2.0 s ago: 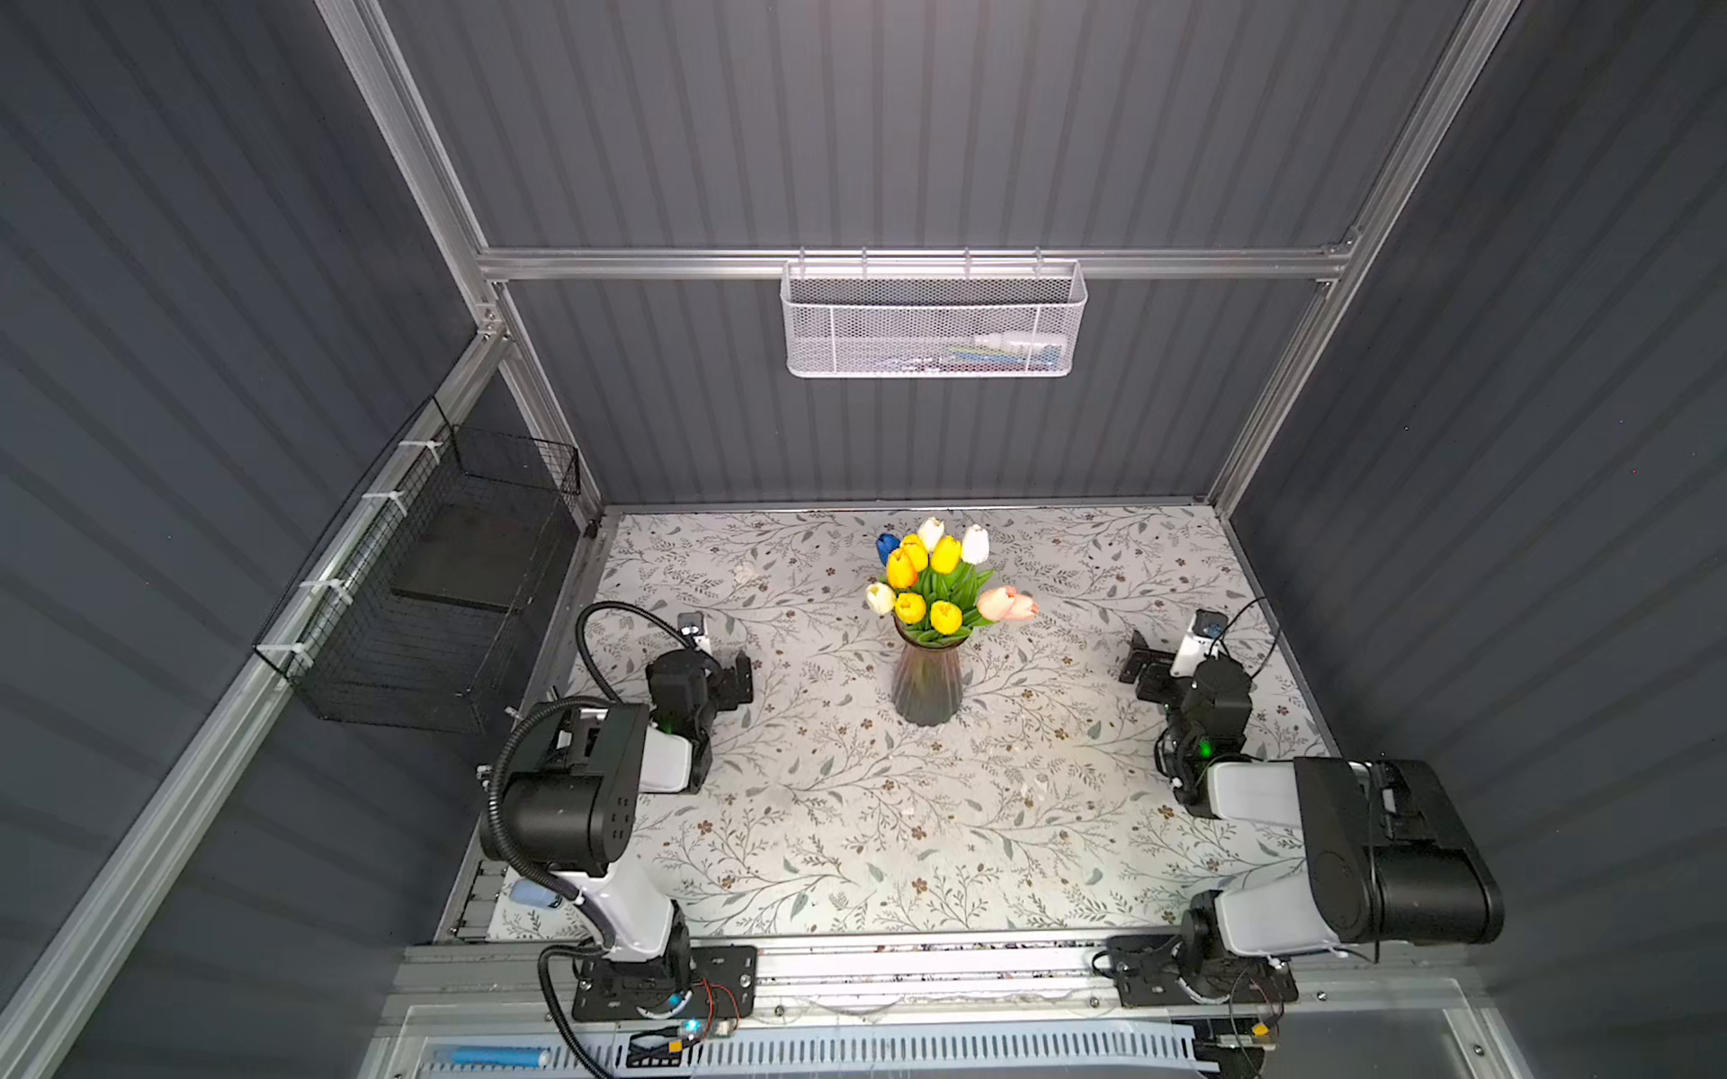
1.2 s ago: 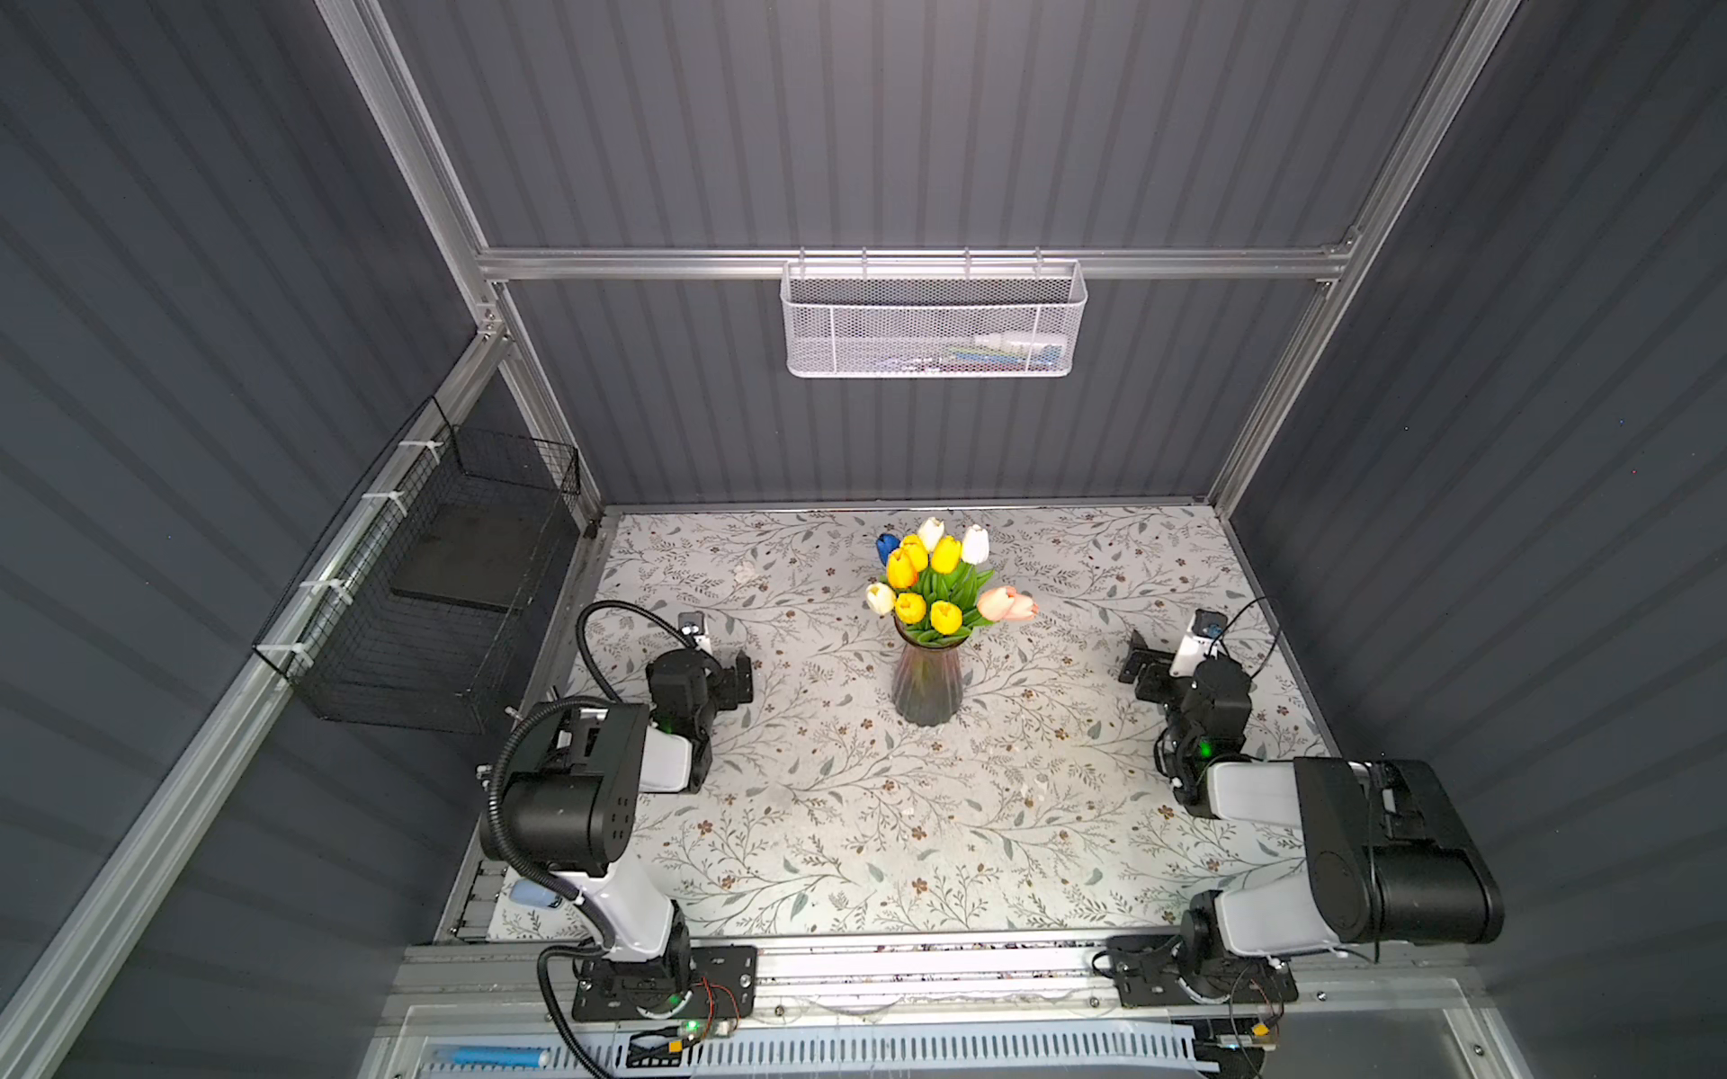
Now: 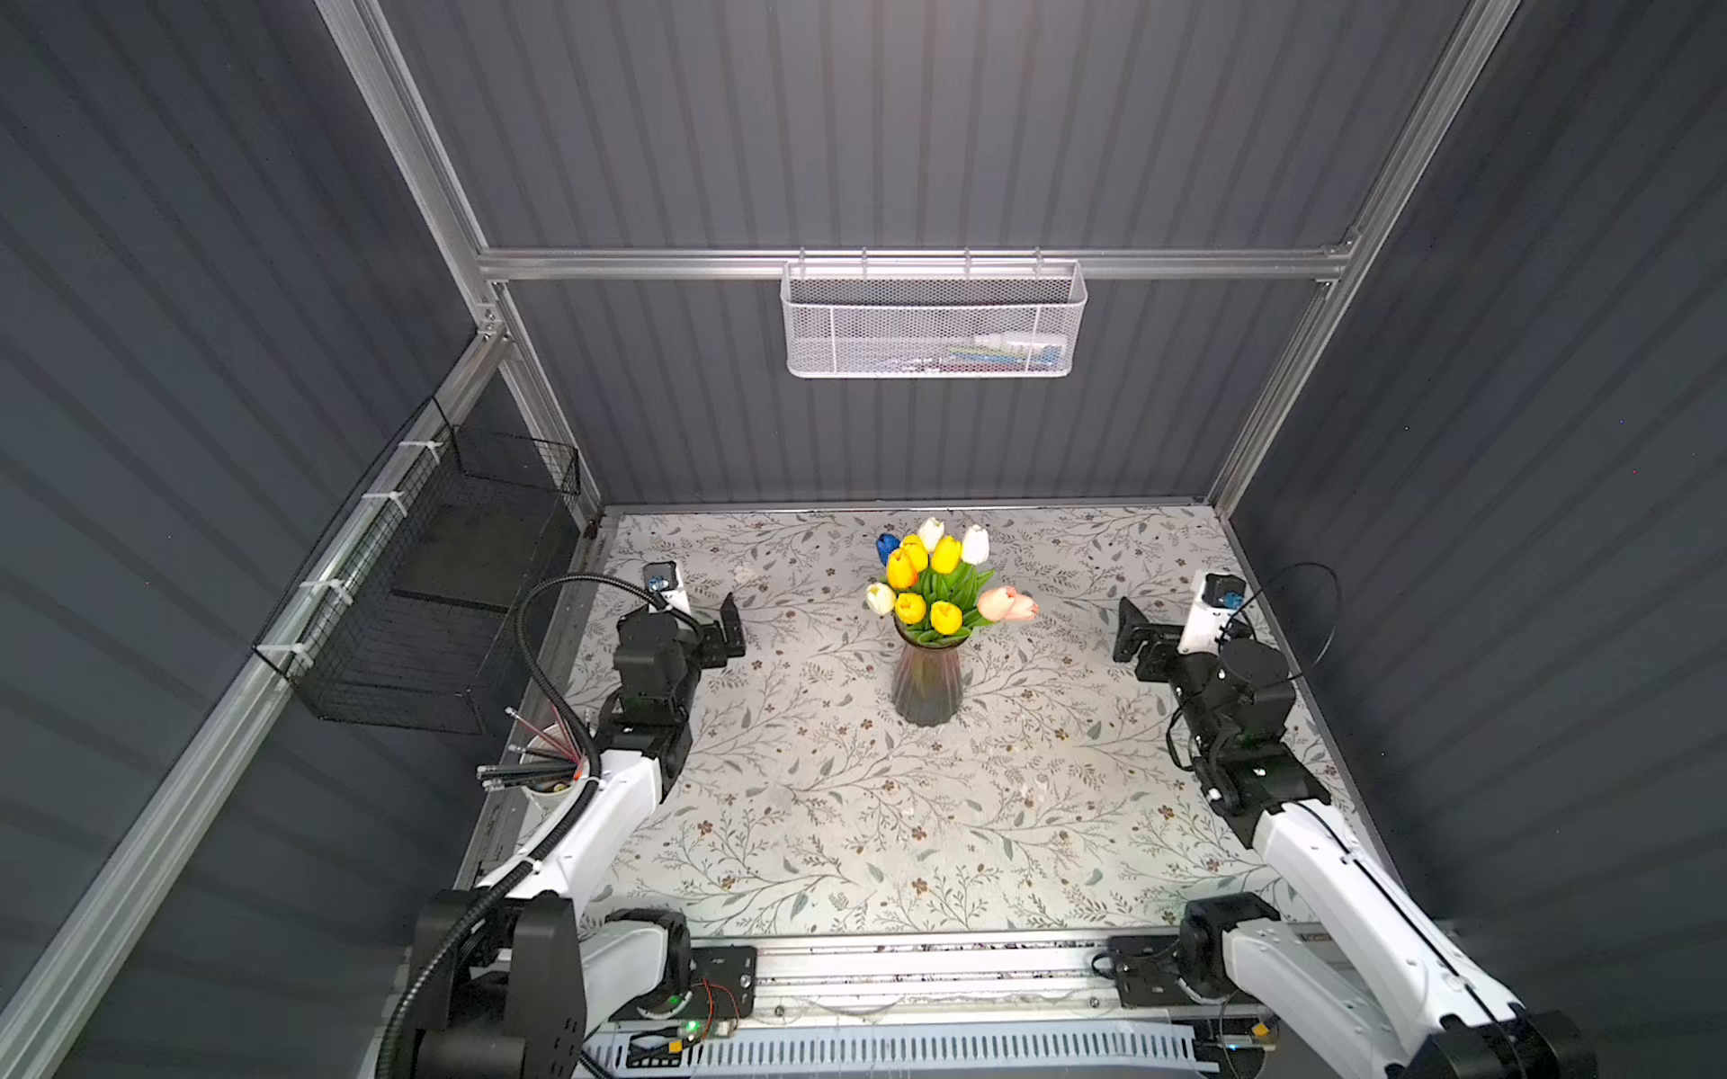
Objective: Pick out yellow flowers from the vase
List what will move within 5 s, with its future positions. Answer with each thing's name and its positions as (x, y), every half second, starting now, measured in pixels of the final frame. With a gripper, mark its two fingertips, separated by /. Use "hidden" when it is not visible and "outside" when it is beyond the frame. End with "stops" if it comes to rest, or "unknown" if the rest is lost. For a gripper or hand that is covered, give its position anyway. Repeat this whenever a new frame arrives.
robot's left gripper: (658, 603)/(730, 597) (720, 605)/(786, 610) (742, 609)/(802, 618) (782, 610)/(831, 619) (802, 601)/(847, 607) (820, 597)/(862, 604) (838, 605)/(877, 613) (843, 602)/(882, 609) (857, 607)/(893, 614) stops
robot's right gripper: (1128, 600)/(1200, 603) (1090, 629)/(1157, 612) (1049, 673)/(1089, 647) (962, 669)/(983, 650) (937, 638)/(951, 627) (938, 620)/(948, 614) (933, 618)/(946, 610) (932, 611)/(939, 607) (936, 607)/(938, 606) (937, 604)/(938, 603) (952, 582)/(953, 582)

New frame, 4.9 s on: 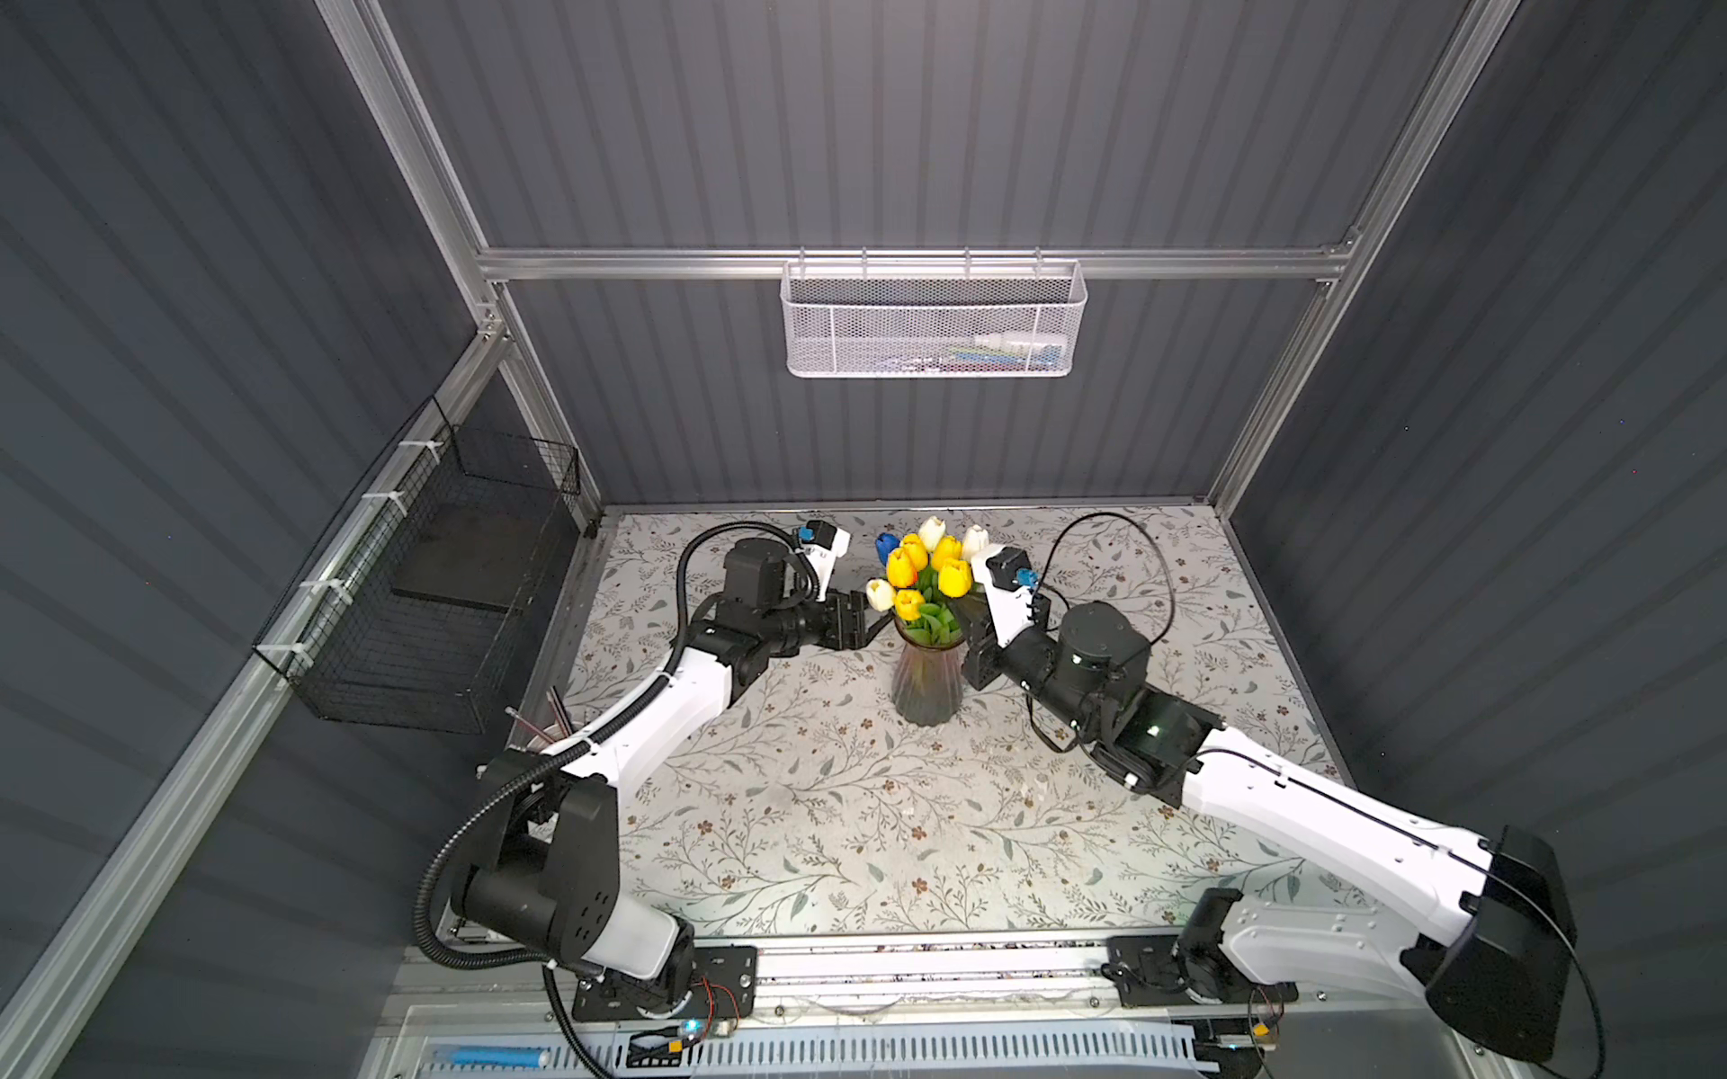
yellow tulip: (936, 623) (954, 605) (998, 582) (1082, 590) (1134, 625) (1142, 644) (1111, 653) (1095, 655) (1086, 652) (1077, 661) (1076, 666)
robot's left gripper: (864, 605)/(897, 610) (864, 605)/(896, 610) (863, 604)/(896, 609) (860, 601)/(894, 606) (858, 599)/(893, 605) (851, 604)/(888, 611) (819, 594)/(866, 604) (789, 606)/(843, 616) (775, 616)/(832, 626) stops
robot's right gripper: (945, 591)/(946, 590) (975, 573)/(975, 573) (1039, 557)/(1039, 556) (1129, 562)/(1129, 562) (1157, 589)/(1157, 588) (1155, 590)/(1155, 590) (1124, 588)/(1124, 588) (1109, 583)/(1109, 583) (1096, 570)/(1096, 570) (1086, 580)/(1089, 581) (1082, 581)/(1092, 583)

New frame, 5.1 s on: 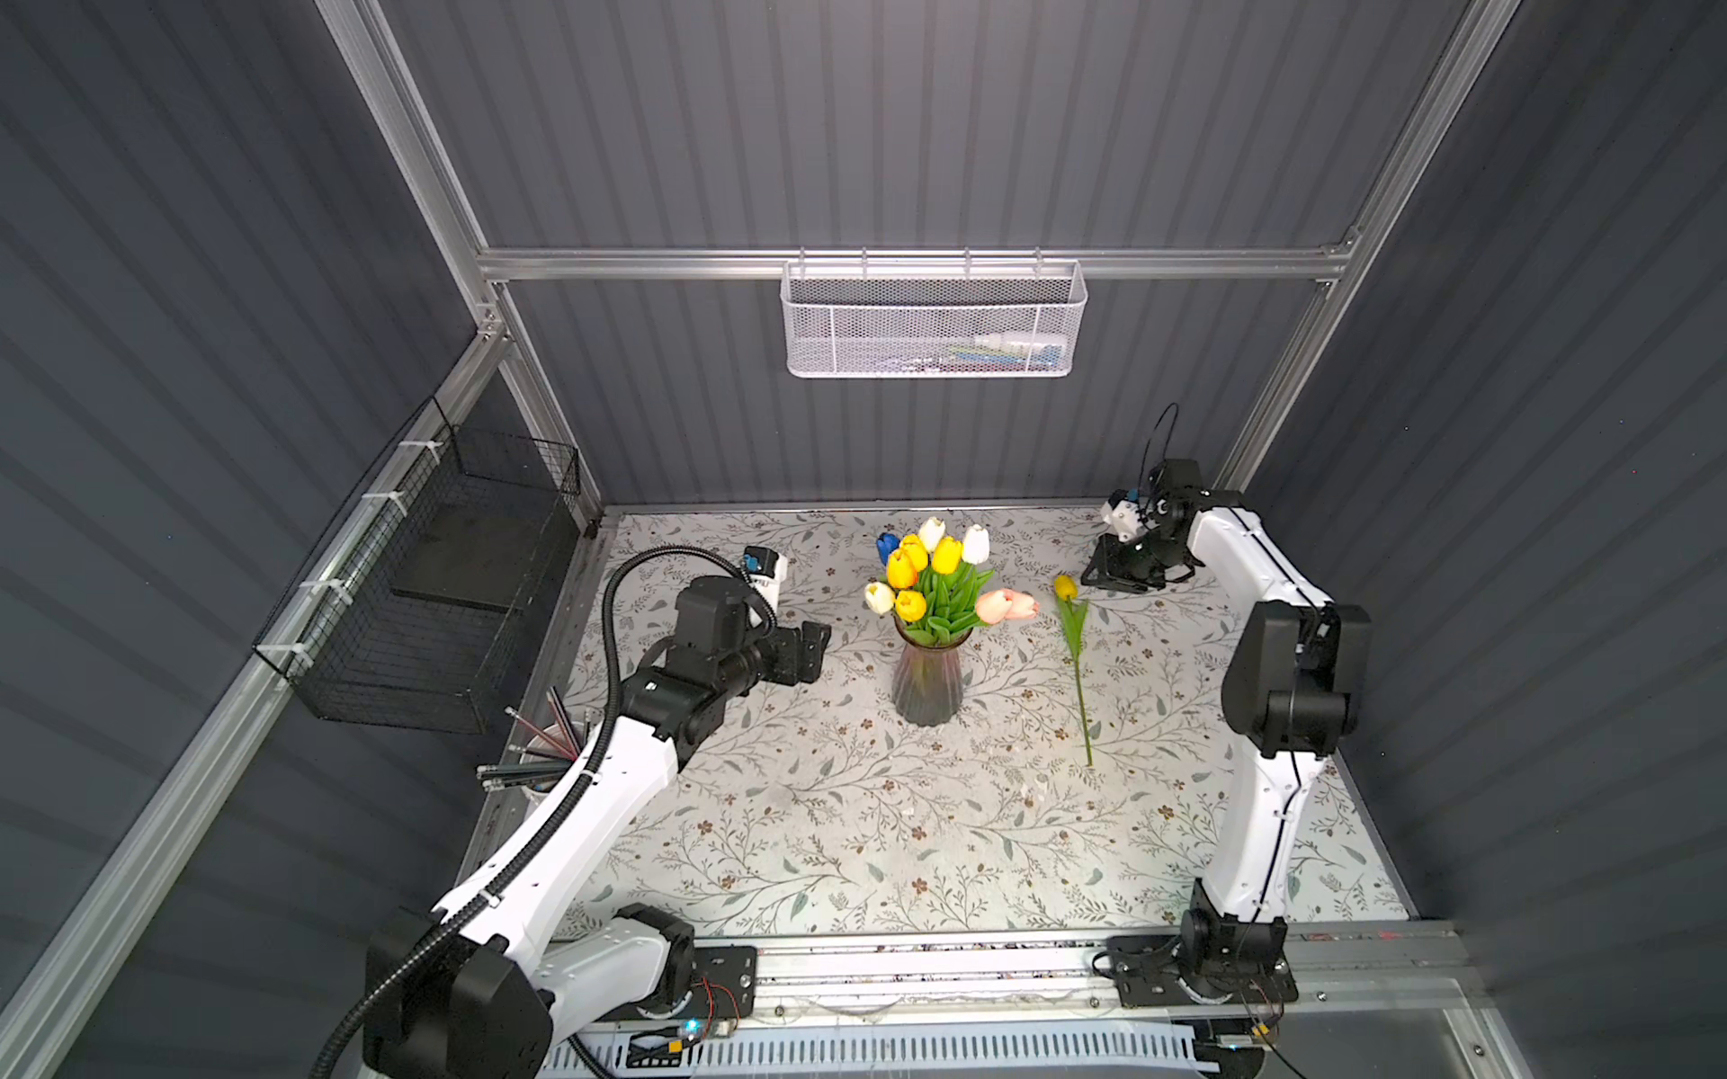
robot's left gripper: (771, 622)/(828, 632) (782, 624)/(838, 634) (799, 614)/(854, 624) (814, 607)/(866, 616) (835, 606)/(881, 616) (844, 605)/(887, 614) stops
robot's right gripper: (1082, 579)/(1095, 581) (1071, 579)/(1105, 578) (1076, 596)/(1124, 583) (1068, 635)/(1103, 610) (983, 677)/(1001, 654) (939, 648)/(948, 638) (915, 644)/(923, 637) (915, 618)/(923, 612) (906, 615)/(915, 607) stops

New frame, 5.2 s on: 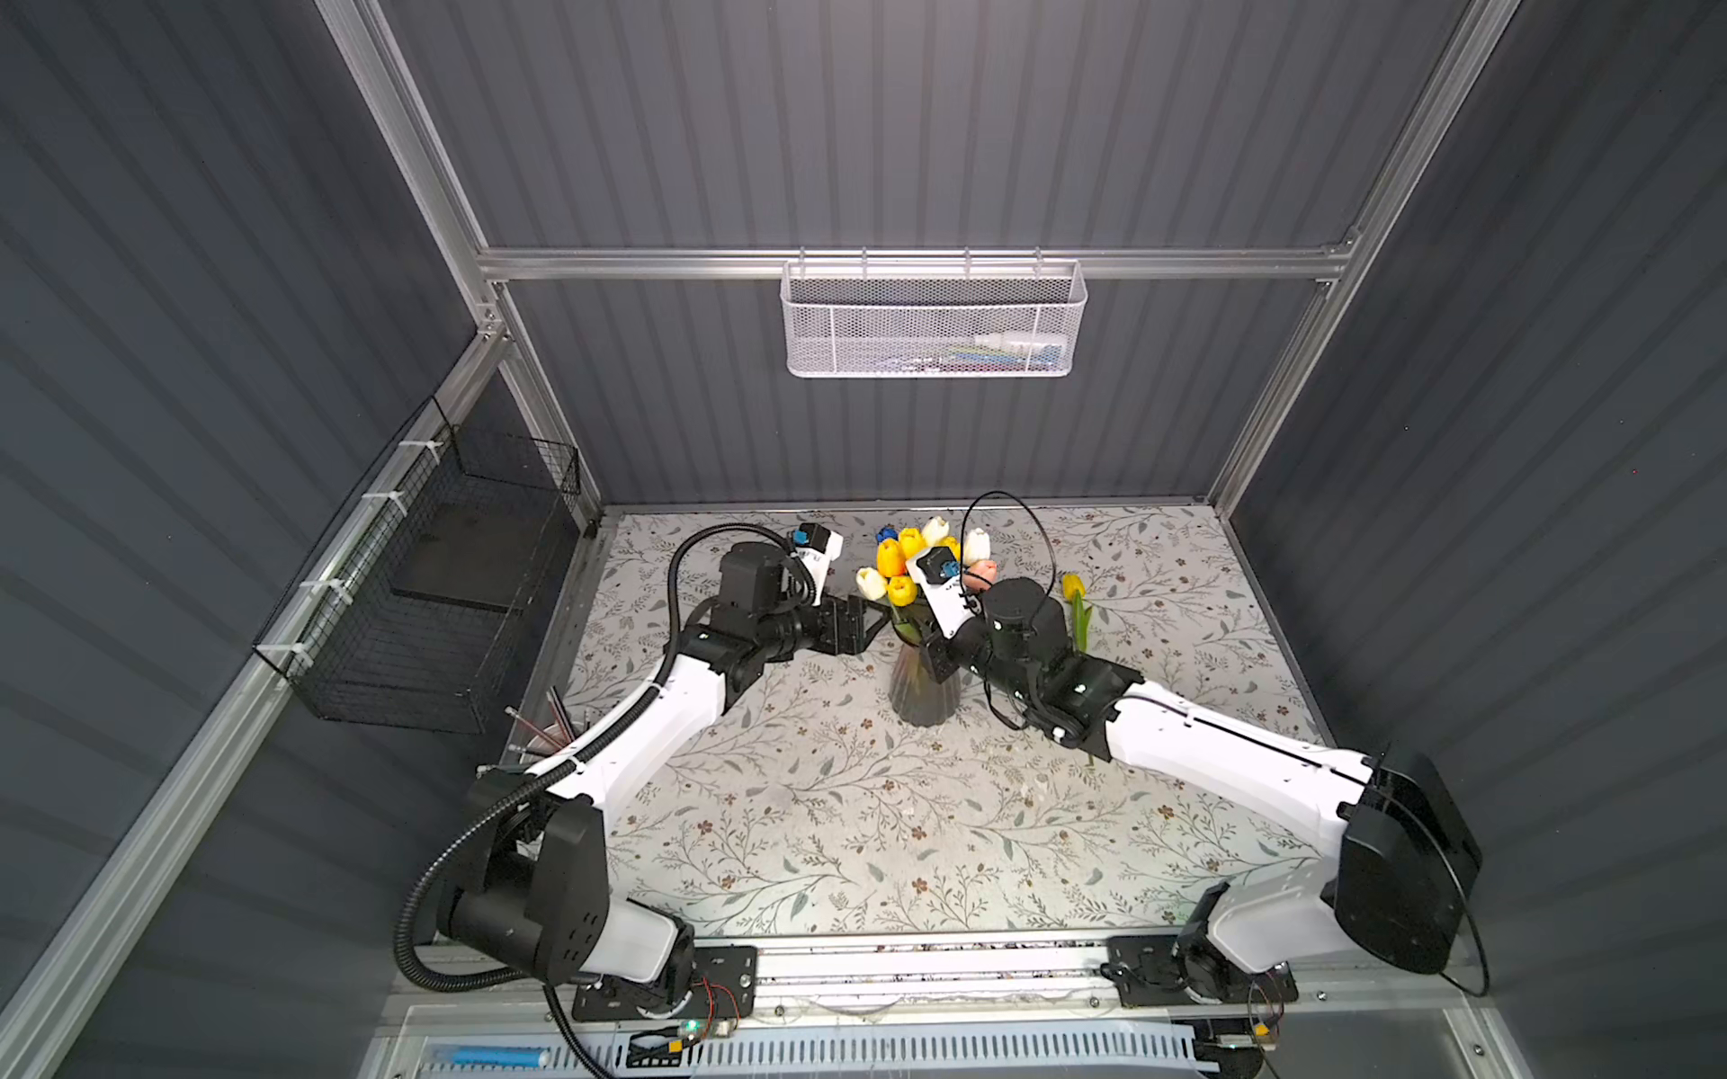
yellow tulip: (912, 629) (917, 623) (925, 612) (948, 599) (990, 584) (1041, 602) (1086, 655) (1108, 677) (1092, 680) (1084, 675) (1076, 670)
robot's right gripper: (899, 602)/(904, 598) (908, 591)/(908, 591) (926, 577)/(926, 577) (955, 570)/(956, 569) (1006, 548)/(1007, 548) (1074, 551)/(1075, 550) (1110, 608)/(1110, 608) (1117, 613)/(1118, 613) (1090, 612)/(1090, 612) (1072, 600)/(1072, 600) (1070, 604)/(1070, 604)

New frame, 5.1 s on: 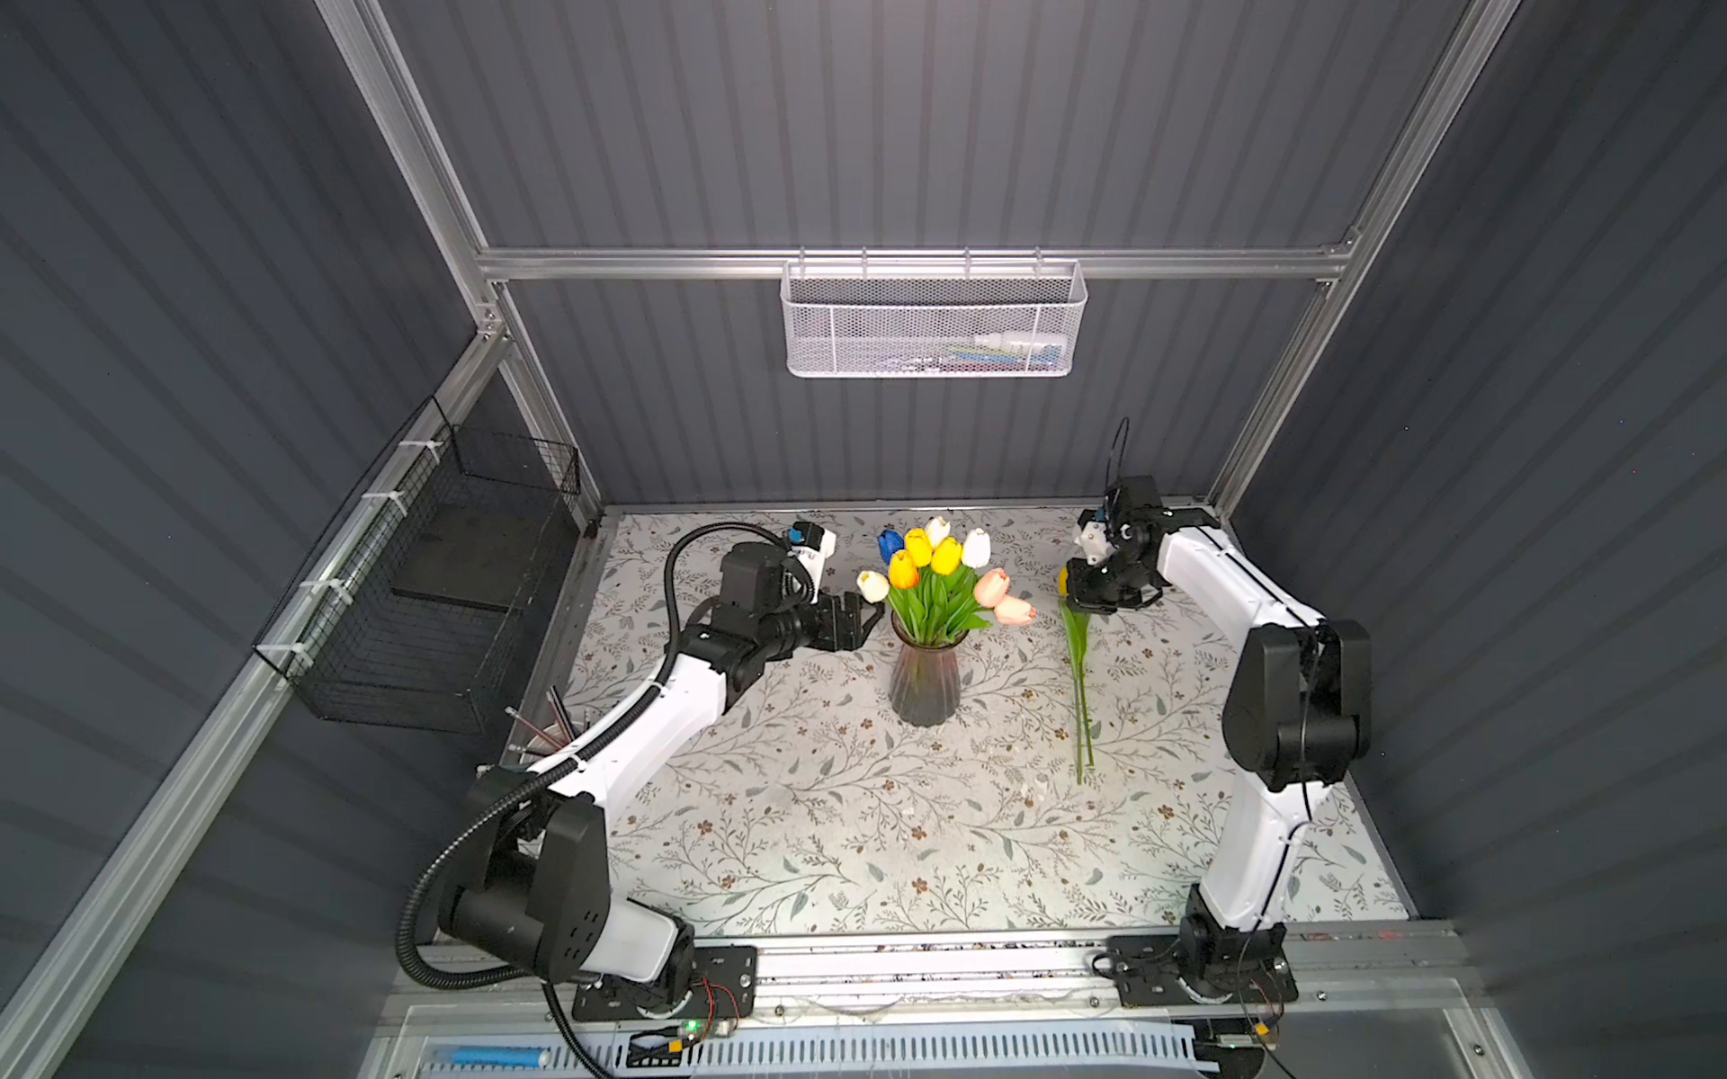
robot's left gripper: (839, 602)/(883, 608) (839, 602)/(883, 608) (838, 602)/(882, 608) (838, 602)/(882, 608) (835, 599)/(880, 605) (824, 602)/(871, 607) (788, 614)/(841, 619) (771, 630)/(830, 635) (797, 626)/(849, 633) (825, 623)/(869, 627) (834, 623)/(877, 625)
robot's right gripper: (1068, 603)/(1068, 603) (1050, 594)/(1050, 594) (1039, 592)/(1043, 593) (1038, 587)/(1051, 587) (1061, 598)/(1086, 598) (1085, 595)/(1118, 585) (1056, 637)/(1080, 616) (1004, 643)/(1020, 627) (937, 615)/(945, 608) (905, 593)/(911, 589) (895, 595)/(903, 590)

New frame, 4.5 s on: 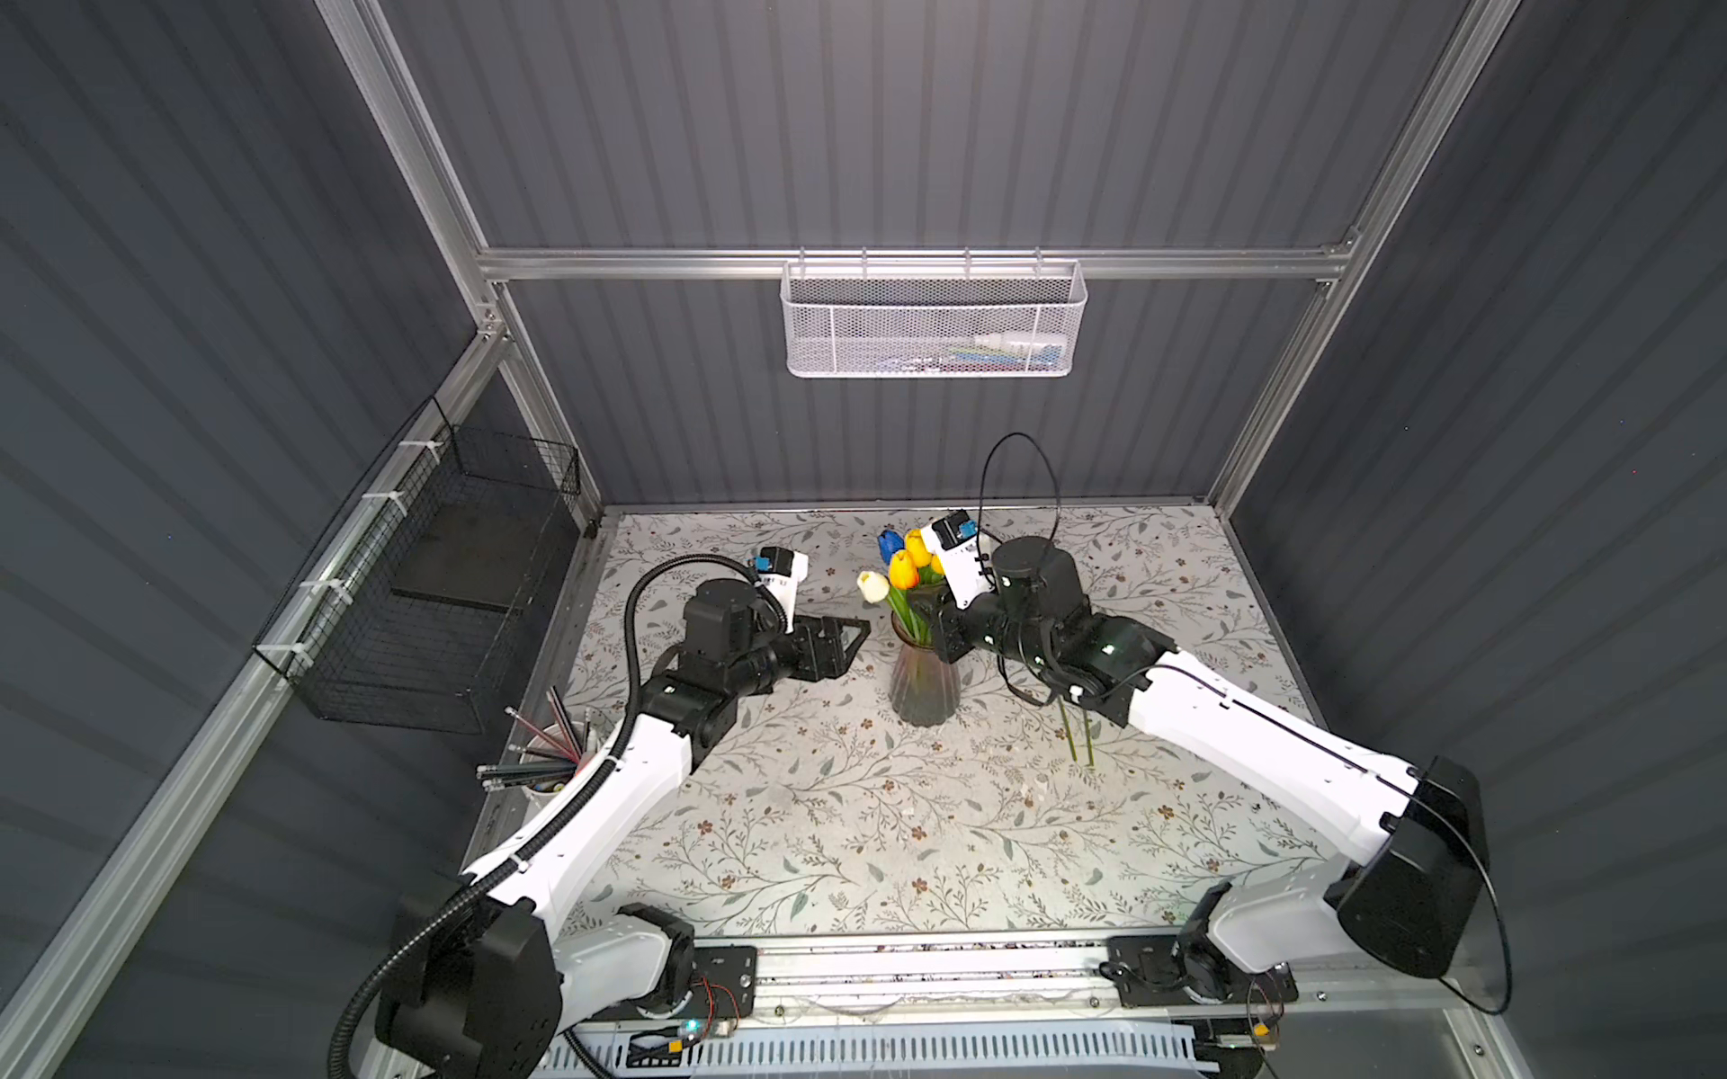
golden yellow tulip: (915, 618) (913, 618) (912, 618) (917, 612) (925, 605) (937, 594) (991, 566) (1082, 538) (1123, 564) (1147, 609) (1146, 661)
robot's right gripper: (906, 594)/(912, 590) (895, 595)/(903, 590) (892, 589)/(899, 585) (901, 585)/(904, 584) (914, 582)/(916, 581) (940, 567)/(941, 565) (998, 543)/(1001, 540) (1112, 514)/(1114, 512) (1152, 529)/(1153, 528) (1144, 554)/(1148, 554) (1158, 599)/(1160, 599)

